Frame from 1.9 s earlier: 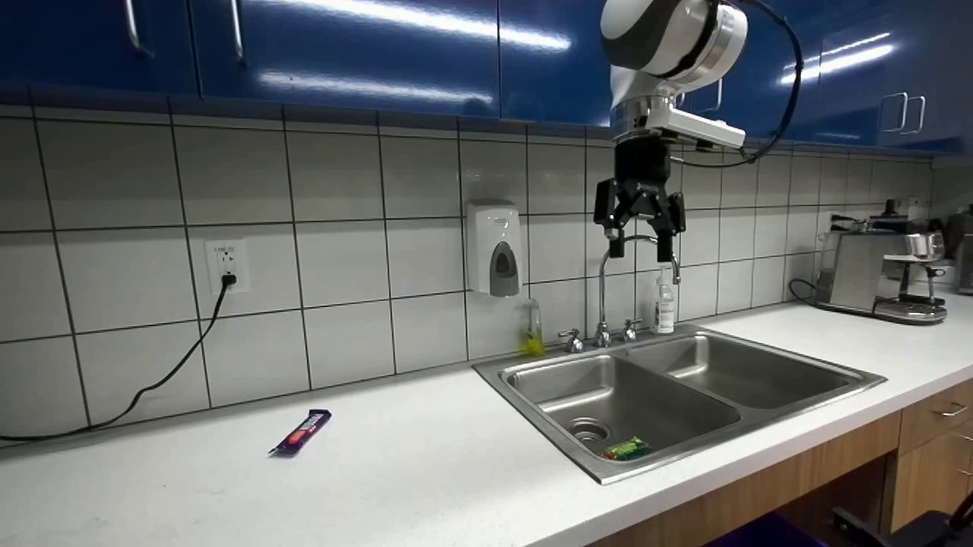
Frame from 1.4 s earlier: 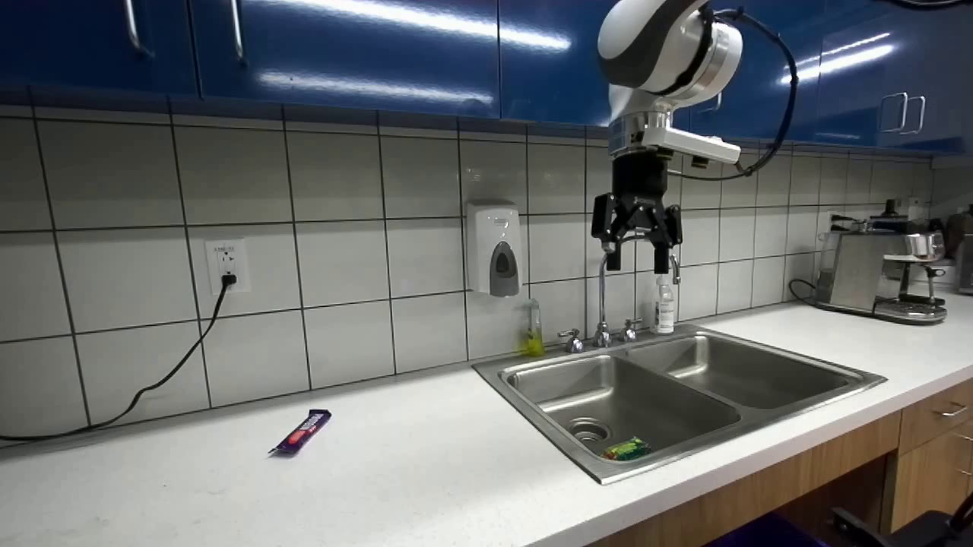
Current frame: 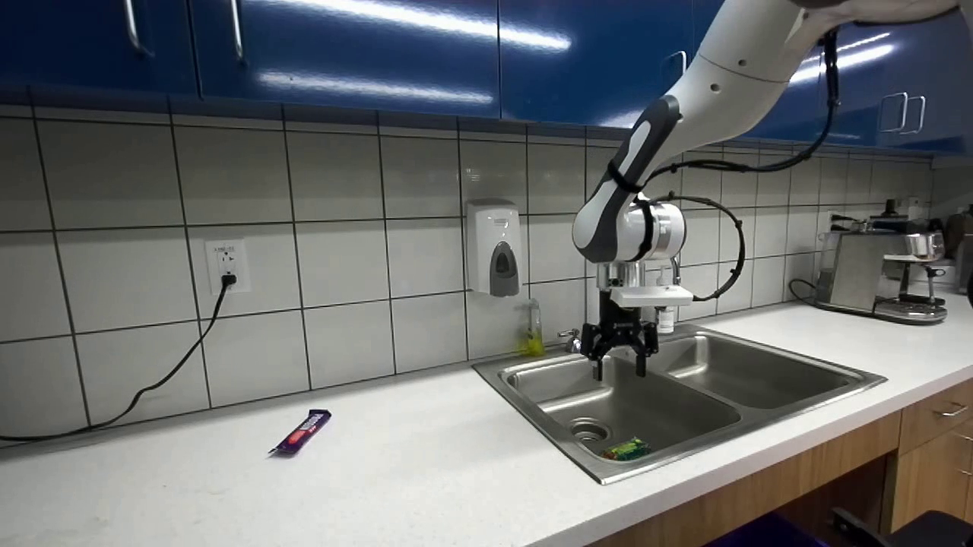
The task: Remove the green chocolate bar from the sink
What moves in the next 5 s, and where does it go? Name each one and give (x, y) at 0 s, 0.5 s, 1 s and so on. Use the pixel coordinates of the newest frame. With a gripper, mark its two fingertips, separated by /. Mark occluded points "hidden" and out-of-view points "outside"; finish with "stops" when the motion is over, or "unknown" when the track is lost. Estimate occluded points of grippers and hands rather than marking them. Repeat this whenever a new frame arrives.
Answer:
gripper: (639, 375)/(601, 379) (639, 395)/(602, 400) (646, 420)/(610, 426) (647, 422)/(612, 428) (646, 422)/(610, 427) (646, 422)/(610, 428) (644, 425)/(608, 431) (650, 427)/(610, 431) (645, 431)/(603, 431) stops

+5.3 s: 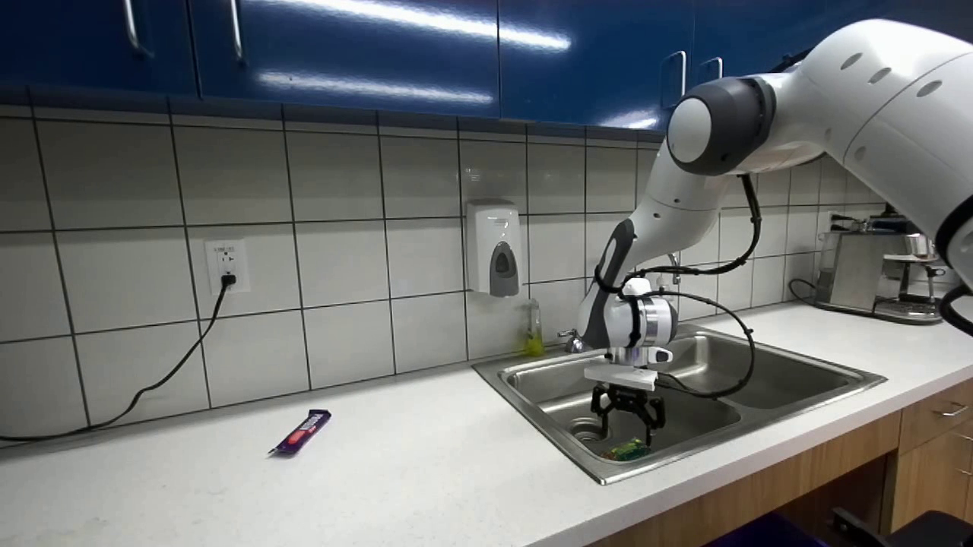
green chocolate bar: (625, 451) (625, 451) (625, 451) (625, 451) (625, 451) (625, 451) (620, 442) (613, 422) (615, 413) (611, 405) (605, 395)
gripper: (648, 443)/(607, 434) (652, 446)/(612, 435) (652, 450)/(613, 440) (652, 454)/(613, 443) (639, 454)/(621, 449) (639, 454)/(622, 449) (637, 442)/(619, 437) (629, 420)/(612, 416) (630, 410)/(612, 408) (623, 400)/(605, 401) (609, 390)/(591, 392)

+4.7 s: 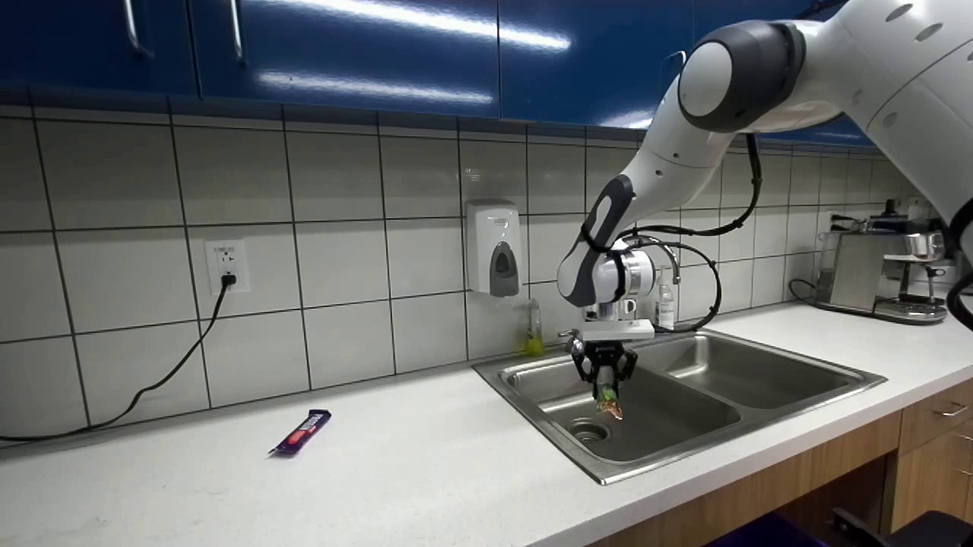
green chocolate bar: (608, 401) (604, 390) (590, 395) (574, 402) (540, 419) (509, 446) (489, 467) (482, 474) stops
gripper: (615, 396)/(597, 397) (607, 385)/(590, 387) (597, 383)/(581, 388) (572, 395)/(558, 401) (536, 412)/(523, 420) (504, 442)/(492, 451) (481, 460)/(469, 470) (476, 459)/(458, 473) (480, 445)/(452, 465) (484, 427)/(456, 446) (501, 405)/(474, 422)

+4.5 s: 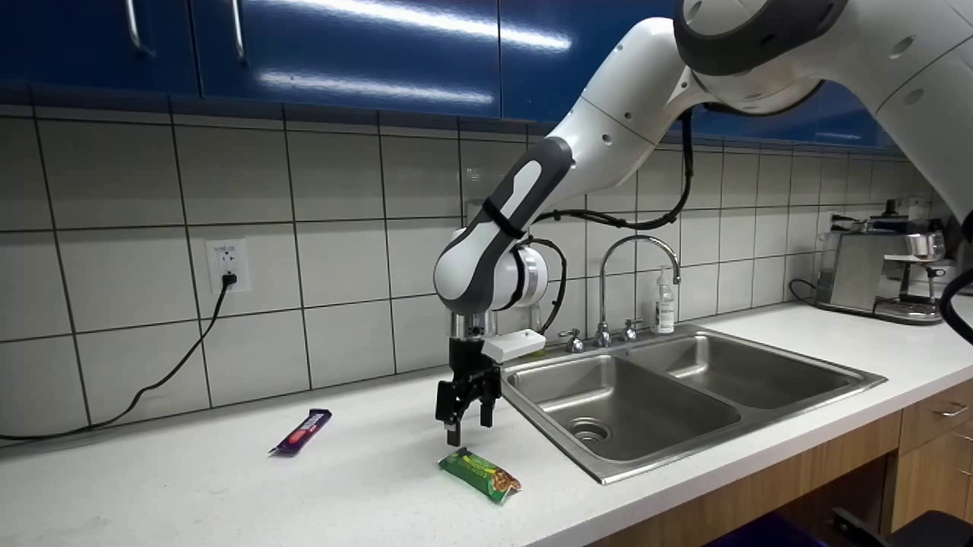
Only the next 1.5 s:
gripper: (484, 425)/(457, 444) (503, 404)/(477, 421) (547, 385)/(521, 401) (600, 374)/(574, 389)

